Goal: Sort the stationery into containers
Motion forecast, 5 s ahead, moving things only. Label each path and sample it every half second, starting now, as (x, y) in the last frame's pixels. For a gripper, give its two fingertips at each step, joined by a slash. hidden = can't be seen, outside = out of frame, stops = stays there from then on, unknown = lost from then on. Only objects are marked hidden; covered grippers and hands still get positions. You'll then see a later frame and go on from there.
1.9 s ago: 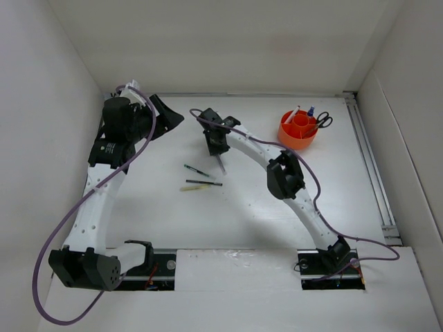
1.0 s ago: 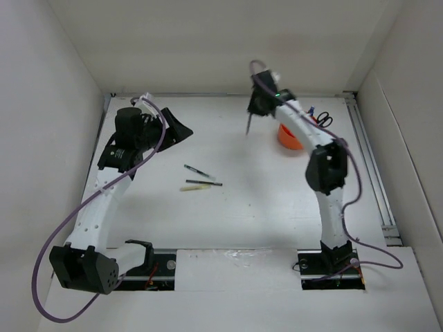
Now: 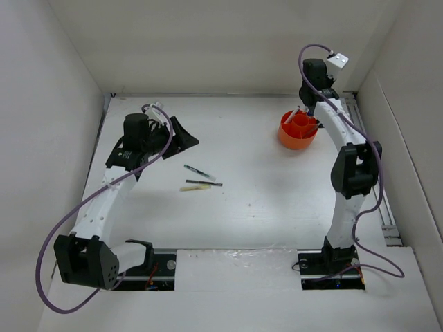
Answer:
purple pen with clear cap: (306, 109) hidden hidden hidden (302, 118) stops
green pen with clear cap: (199, 172) (199, 172) (199, 172) (199, 172) (199, 172) (200, 172) (200, 173) (226, 163) (244, 155) (244, 154) (248, 146)
long black pen: (204, 183) (204, 183) (204, 183) (204, 183) (204, 183) (204, 183) (201, 188) (191, 194) (180, 197) stops
yellow highlighter: (195, 187) (195, 187) (195, 187) (195, 187) (195, 187) (195, 188) (193, 189) (185, 195) (174, 200) (166, 201) (167, 200)
robot's left gripper: (184, 147)/(197, 141) (184, 147)/(198, 141) (185, 148)/(198, 142) (182, 143)/(193, 138) (164, 116)/(176, 110) (160, 100)/(173, 94) (163, 107)/(175, 101) (167, 117)/(179, 111) (162, 146)/(174, 139) (163, 175)/(170, 170) (151, 187)/(153, 185)
robot's right gripper: (321, 87)/(322, 87) (313, 99)/(314, 100) (307, 103)/(312, 105) (278, 99)/(278, 99) (190, 155)/(199, 153) (179, 172)/(193, 166) (190, 164)/(194, 162) (226, 149)/(227, 149) (235, 141)/(243, 141) (240, 142)/(241, 142) (244, 139)/(244, 139)

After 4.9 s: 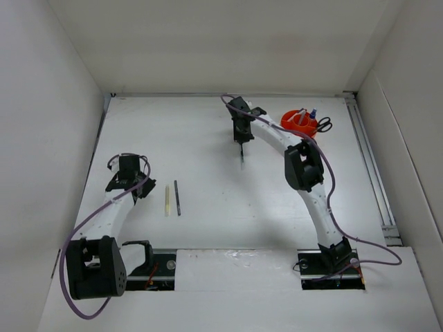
green pen with clear cap: (242, 156) (278, 102) (315, 93) (308, 109) hidden hidden hidden hidden (300, 119) stops
robot's left gripper: (150, 187)/(152, 185) (157, 193)/(159, 191) (157, 175)/(160, 171) (165, 166)/(170, 161) (165, 167)/(172, 162) (165, 168)/(173, 163) (165, 168)/(173, 163) (158, 159)/(166, 153) (138, 117)/(147, 110) (151, 125)/(160, 119) (157, 128)/(166, 122)
robot's right gripper: (242, 142)/(242, 142) (285, 83)/(285, 83) (329, 76)/(329, 76) (322, 85)/(322, 85) (320, 92)/(320, 92) (310, 94)/(310, 94) (303, 96)/(308, 98) (237, 115)/(237, 115) (181, 177)/(189, 175) (178, 174)/(182, 173) (173, 179)/(179, 178)

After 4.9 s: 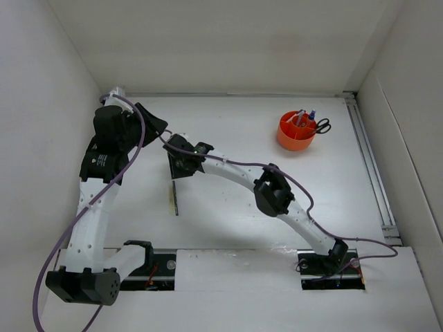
long black pen: (175, 198) (179, 198) (183, 197) (208, 196) (226, 194) (231, 175) (286, 98) (315, 92) (307, 105) (301, 116) (300, 118)
robot's left gripper: (157, 128)/(165, 122) (158, 126)/(167, 121) (159, 128)/(167, 123) (160, 138)/(169, 133) (169, 161)/(177, 156) (170, 169)/(178, 164) (170, 168)/(178, 164) (171, 161)/(180, 156) stops
robot's right gripper: (173, 177)/(179, 177) (172, 182)/(177, 182) (176, 183)/(177, 182) (205, 184)/(205, 184) (226, 179)/(231, 178) (230, 174)/(230, 174) (298, 79)/(298, 79) (334, 69)/(334, 69) (322, 85)/(322, 85) (316, 93)/(316, 93) (311, 92)/(316, 94)

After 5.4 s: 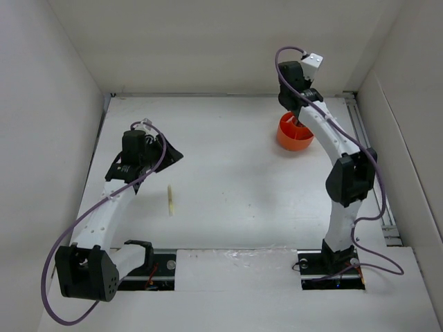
yellow highlighter: (170, 200) (170, 200) (170, 200) (170, 200) (174, 200) (197, 197) (283, 98) (296, 103) (301, 117) hidden hidden
robot's left gripper: (172, 159)/(181, 155) (168, 146)/(175, 141) (135, 95)/(145, 86) (143, 114)/(154, 105) (148, 117)/(158, 108) (150, 126)/(161, 117) (172, 164)/(183, 155) (176, 166)/(188, 158) stops
robot's right gripper: (298, 91)/(298, 91) (224, 139)/(224, 139) (184, 182)/(194, 180) (161, 195)/(171, 191) (167, 188)/(172, 186) (192, 184)/(192, 184) (290, 81)/(290, 81) (317, 85)/(317, 85) (316, 98)/(316, 98) (316, 98)/(316, 98) (317, 92)/(317, 92)

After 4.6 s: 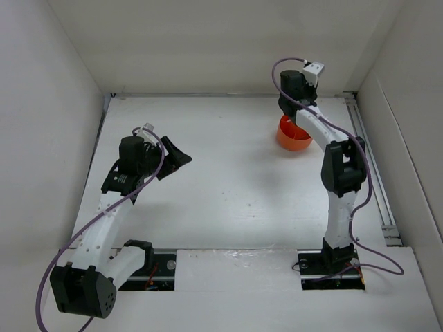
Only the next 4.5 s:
robot's left gripper: (177, 166)/(190, 158) (177, 166)/(190, 158) (178, 164)/(192, 157) (178, 164)/(192, 157) (178, 165)/(192, 158) (178, 165)/(192, 158) (174, 149)/(194, 140) (173, 138)/(192, 127) (176, 138)/(193, 126) (173, 144)/(191, 133)
robot's right gripper: (315, 95)/(315, 95) (318, 91)/(318, 91) (309, 91)/(309, 91) (310, 91)/(310, 91) (309, 97)/(309, 97) (294, 97)/(308, 101) (237, 79)/(263, 82) (251, 138)/(271, 140) (268, 175)/(289, 181) (271, 181)/(291, 189)

